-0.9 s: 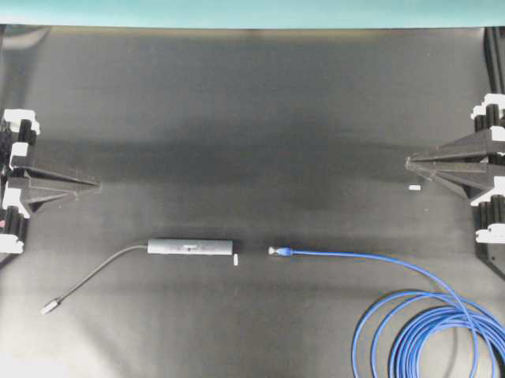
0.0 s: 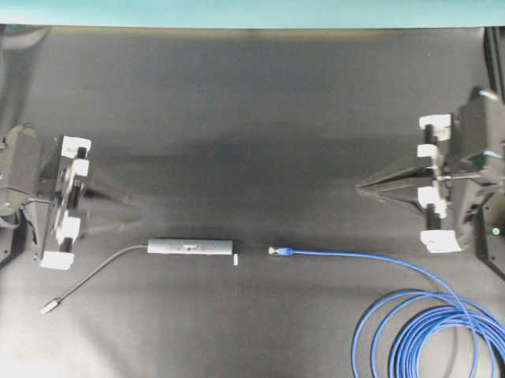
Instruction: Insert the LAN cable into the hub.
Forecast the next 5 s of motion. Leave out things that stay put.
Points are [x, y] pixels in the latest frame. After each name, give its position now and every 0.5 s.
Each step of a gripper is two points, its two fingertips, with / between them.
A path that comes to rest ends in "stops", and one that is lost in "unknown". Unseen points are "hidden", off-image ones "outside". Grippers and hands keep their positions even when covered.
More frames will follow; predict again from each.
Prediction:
silver USB hub: [190, 247] [190, 247] [190, 247] [190, 247] [192, 244] [193, 239] [194, 234] [194, 229] [195, 229] [197, 228] [201, 225]
left gripper: [144, 205]/[140, 220] [161, 216]/[158, 237] [178, 227]/[175, 255] [190, 233]/[188, 264] [194, 232]/[192, 256] [197, 229]/[195, 249] [198, 224]/[196, 244] [198, 220]/[197, 239] [198, 220]/[198, 239] [200, 218]/[200, 238] [204, 216]/[204, 236]
right gripper: [356, 187]/[357, 191] [352, 180]/[351, 198] [348, 174]/[346, 206] [346, 170]/[342, 211] [350, 175]/[347, 216] [340, 189]/[338, 229] [312, 216]/[310, 254] [290, 237]/[288, 272] [287, 237]/[285, 264] [286, 241]/[285, 251] [271, 226]/[269, 237]

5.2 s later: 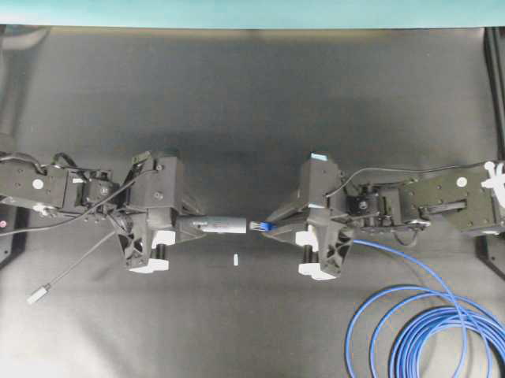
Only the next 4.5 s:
left gripper: [206, 216]/[205, 235] [206, 216]/[205, 235] [213, 216]/[211, 235] [217, 216]/[215, 235] [215, 216]/[213, 235] [213, 216]/[211, 235] [214, 217]/[212, 237] [214, 218]/[212, 239] [212, 220]/[209, 240] [208, 220]/[206, 240]
right gripper: [265, 220]/[264, 232] [260, 220]/[259, 232] [261, 223]/[259, 234] [261, 224]/[260, 235] [261, 223]/[259, 235] [260, 223]/[258, 235] [257, 220]/[255, 240] [254, 217]/[253, 245] [274, 213]/[272, 250] [296, 211]/[294, 254]

